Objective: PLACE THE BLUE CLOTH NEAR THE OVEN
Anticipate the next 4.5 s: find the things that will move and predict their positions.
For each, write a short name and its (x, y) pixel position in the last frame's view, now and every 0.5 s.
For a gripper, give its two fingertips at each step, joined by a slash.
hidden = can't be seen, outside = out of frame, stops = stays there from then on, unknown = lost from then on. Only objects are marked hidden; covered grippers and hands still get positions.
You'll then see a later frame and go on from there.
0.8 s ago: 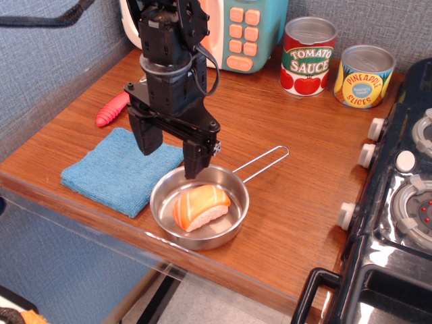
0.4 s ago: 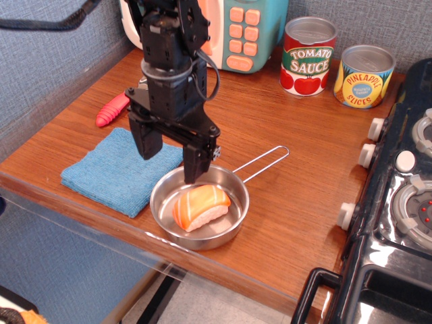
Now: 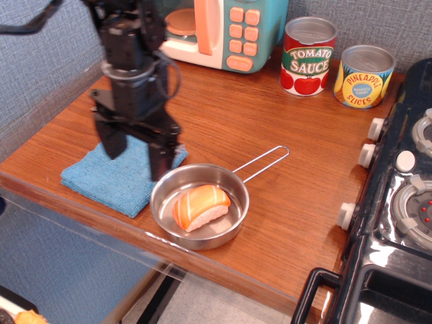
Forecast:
blue cloth: (124, 170) (124, 170) (124, 170) (130, 162) (162, 141) (218, 115) (232, 111) stops
black robot gripper: (115, 156)/(159, 179) (105, 165)/(146, 188) (95, 174)/(133, 197) (99, 170)/(135, 190) (133, 149)/(167, 165) (190, 122)/(222, 138) (207, 104)/(242, 119) (213, 63)/(254, 78) (172, 76)/(214, 91) (136, 96)/(178, 112)

